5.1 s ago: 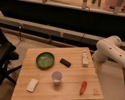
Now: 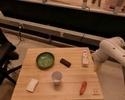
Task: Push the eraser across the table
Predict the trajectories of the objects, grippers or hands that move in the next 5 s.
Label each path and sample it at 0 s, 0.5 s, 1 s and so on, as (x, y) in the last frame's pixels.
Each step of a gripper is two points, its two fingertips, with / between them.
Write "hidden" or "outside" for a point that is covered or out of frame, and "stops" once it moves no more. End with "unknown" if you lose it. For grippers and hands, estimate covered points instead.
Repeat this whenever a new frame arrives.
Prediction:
robot's right gripper: (95, 71)/(91, 57) (94, 71)/(91, 57) (94, 71)/(90, 57) (93, 71)/(90, 56) (93, 70)/(89, 56) (92, 69)/(89, 57) (86, 62)/(85, 58) (82, 59)/(82, 58) (78, 60)/(78, 59) (74, 60)/(74, 59) (75, 61)/(75, 60)

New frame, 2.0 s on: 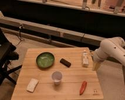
robot's right gripper: (93, 70)/(89, 56) (92, 69)/(89, 57) (86, 62)/(85, 58) (82, 59)/(82, 58) (78, 60)/(78, 59) (74, 60)/(74, 59) (75, 61)/(75, 60) (73, 61)/(72, 61) (73, 62)/(73, 61) (73, 62)/(73, 61) (71, 62)/(71, 62)

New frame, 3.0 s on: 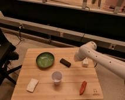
robot's right gripper: (75, 61)/(75, 60) (73, 61)/(72, 61) (73, 62)/(73, 61) (73, 62)/(73, 61) (71, 62)/(71, 62) (72, 63)/(71, 62) (71, 63)/(70, 62) (69, 63)/(69, 62) (69, 63)/(69, 63) (69, 64)/(68, 63) (68, 64)/(67, 63)

